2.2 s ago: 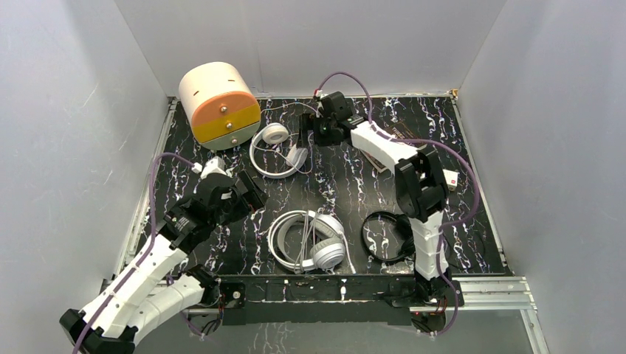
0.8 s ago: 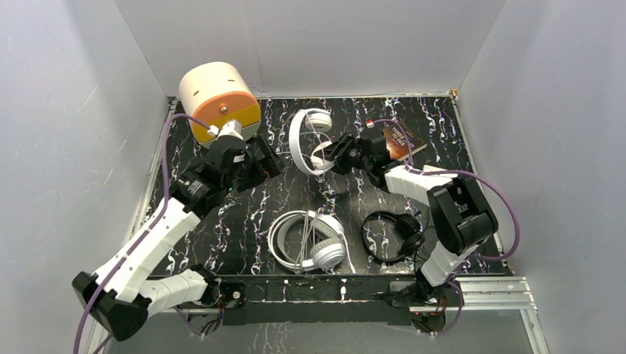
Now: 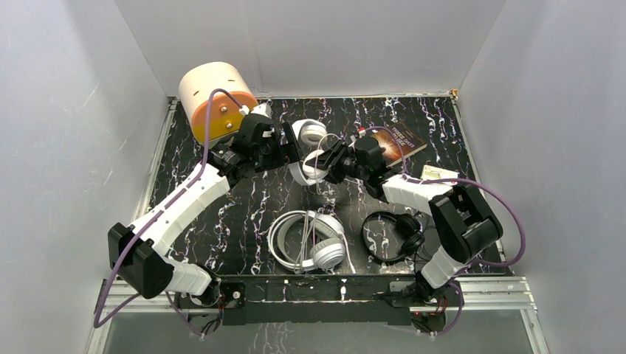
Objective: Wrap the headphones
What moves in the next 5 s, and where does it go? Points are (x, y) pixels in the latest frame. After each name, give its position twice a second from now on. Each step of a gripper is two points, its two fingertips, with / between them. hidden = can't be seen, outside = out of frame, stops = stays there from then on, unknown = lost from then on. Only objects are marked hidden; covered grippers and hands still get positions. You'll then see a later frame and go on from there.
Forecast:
white headphones with cable: (309, 152) (304, 158) (298, 158) (300, 153) (308, 147) (297, 147) (277, 135) (276, 138) (275, 141) (276, 145) (280, 147)
robot's left gripper: (276, 161)/(302, 154) (269, 146)/(295, 141) (271, 160)/(281, 159) (265, 148)/(266, 148) (269, 136)/(270, 137) (265, 153)/(267, 153) (248, 152)/(249, 151) (250, 149)/(251, 148) (239, 140)/(240, 140) (241, 154)/(242, 154) (260, 140)/(261, 140)
robot's right gripper: (307, 162)/(313, 170) (306, 169)/(314, 175) (304, 169)/(314, 175) (317, 163)/(342, 163) (325, 167)/(346, 163) (318, 152)/(339, 148) (317, 177)/(332, 162) (282, 195)/(292, 180) (285, 167)/(285, 167) (363, 100)/(363, 100) (365, 157)/(373, 156)

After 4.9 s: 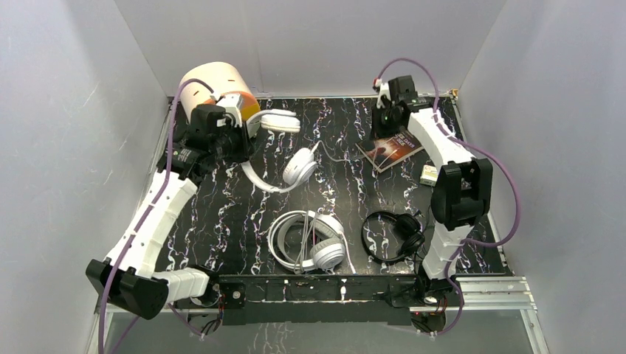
white headphones with cable: (279, 151) (288, 133) (288, 118) (286, 108) (286, 104) (279, 85) (263, 60) (259, 72) (266, 102) (283, 135) (301, 164)
robot's left gripper: (252, 150)/(253, 150) (266, 144)/(267, 144) (272, 134)/(273, 134) (275, 125)/(276, 124) (277, 123)/(278, 123) (268, 106)/(269, 106) (243, 82)/(244, 81) (239, 99)/(240, 98) (239, 124)/(240, 124) (264, 141)/(265, 141) (275, 143)/(276, 144)
robot's right gripper: (369, 139)/(371, 139) (349, 151)/(363, 140) (324, 164)/(333, 144) (318, 169)/(328, 149) (320, 165)/(328, 149) (332, 166)/(332, 165) (329, 178)/(330, 178) (318, 214)/(318, 214) (319, 191)/(319, 191) (305, 141)/(305, 141) (317, 103)/(317, 102)

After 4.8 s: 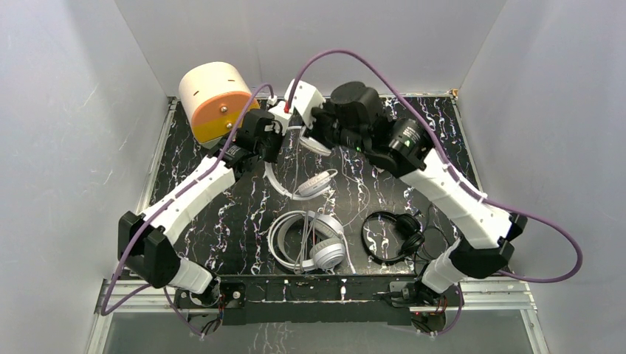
white headphones with cable: (300, 163) (302, 165) (304, 165) (312, 144) (318, 127) (321, 129) (324, 118) (328, 106) (332, 95) (329, 100) (323, 111)
robot's left gripper: (274, 147)/(275, 148) (278, 145)/(279, 146) (287, 145)/(288, 146) (299, 133)/(300, 134) (307, 127)/(308, 127) (308, 139)/(309, 139) (296, 170)/(297, 170) (286, 183)/(287, 183) (297, 137)/(298, 137) (312, 102)/(313, 102) (312, 98)/(313, 97)
robot's right gripper: (309, 124)/(309, 124) (312, 104)/(312, 104) (309, 130)/(310, 129) (305, 130)/(310, 128) (298, 133)/(306, 128) (317, 130)/(317, 130) (357, 113)/(357, 113) (369, 109)/(369, 109) (326, 150)/(326, 150) (311, 149)/(311, 149) (321, 149)/(322, 148)

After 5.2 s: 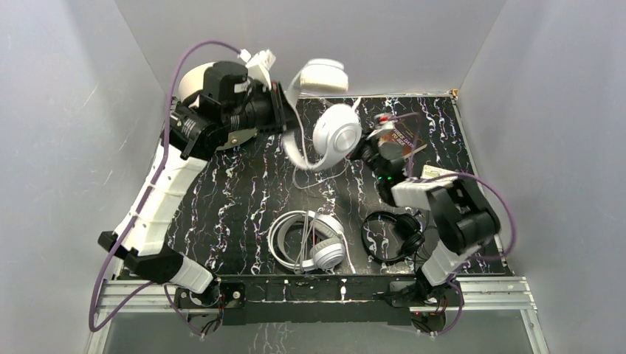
white headphones with cable: (322, 114) (308, 166) (305, 167) (308, 96) (306, 90) (310, 126) (316, 154) (314, 169) (310, 178) (318, 163) (320, 139)
robot's left gripper: (304, 125)/(305, 125) (284, 190)/(285, 190) (284, 163)/(285, 163) (271, 95)/(272, 94) (264, 91)/(265, 90) (273, 125)/(274, 125) (284, 145)/(285, 145) (289, 155)/(290, 156) (294, 156)/(295, 157) (304, 149)/(305, 149) (290, 130)/(292, 130)
robot's right gripper: (339, 136)/(339, 136) (388, 103)/(388, 103) (380, 121)/(380, 121) (332, 169)/(332, 169) (320, 186)/(320, 186) (332, 183)/(332, 183) (350, 152)/(351, 151) (351, 125)/(351, 125) (346, 117)/(346, 117) (330, 142)/(331, 141) (324, 151)/(325, 151)

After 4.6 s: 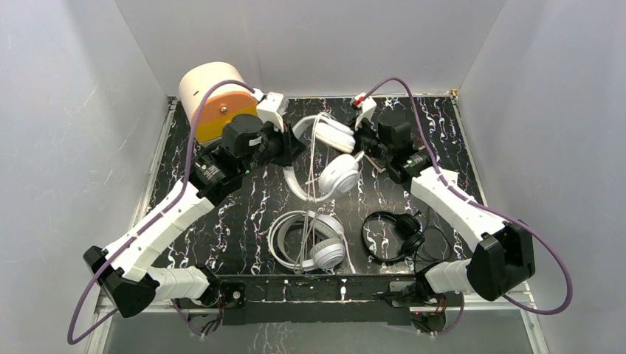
white headphones with cable: (322, 156) (319, 132) (315, 119) (309, 119) (307, 125) (309, 139) (317, 161) (319, 175) (320, 185) (318, 193) (315, 191)
robot's left gripper: (303, 145)/(304, 145) (289, 129)/(291, 129) (281, 122)/(282, 121) (280, 132)/(281, 132) (272, 131)/(273, 130) (279, 140)/(280, 140) (302, 154)/(303, 155) (308, 161)/(309, 162) (311, 168)/(312, 169) (309, 176)/(310, 177) (306, 179)/(307, 180)
robot's right gripper: (329, 143)/(330, 143) (324, 152)/(325, 152) (325, 167)/(325, 167) (322, 181)/(322, 180) (325, 190)/(325, 190) (322, 184)/(322, 184) (320, 186)/(320, 185) (318, 192)/(318, 191) (317, 197)/(317, 196) (321, 201)/(319, 196) (324, 204)/(320, 186)

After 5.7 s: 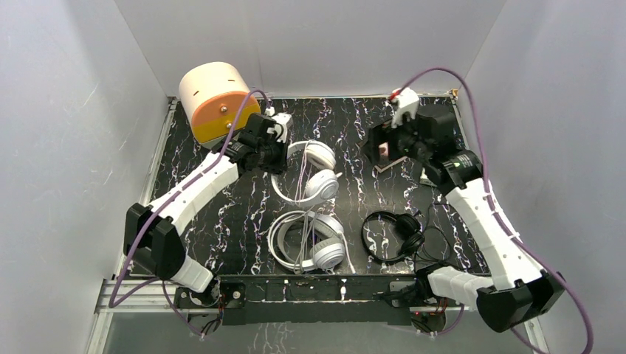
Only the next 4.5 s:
white headphones with cable: (305, 173) (303, 149) (302, 131) (302, 125) stops
robot's left gripper: (285, 169)/(286, 169) (280, 146)/(281, 147) (277, 122)/(278, 123) stops
robot's right gripper: (359, 149)/(385, 136) (339, 182)/(352, 175) (321, 176)/(334, 169) (308, 170)/(319, 164) (313, 165)/(325, 158) (322, 167)/(335, 159) (316, 171)/(327, 165) (306, 172)/(315, 167) (307, 169)/(317, 164) (301, 163)/(308, 161)

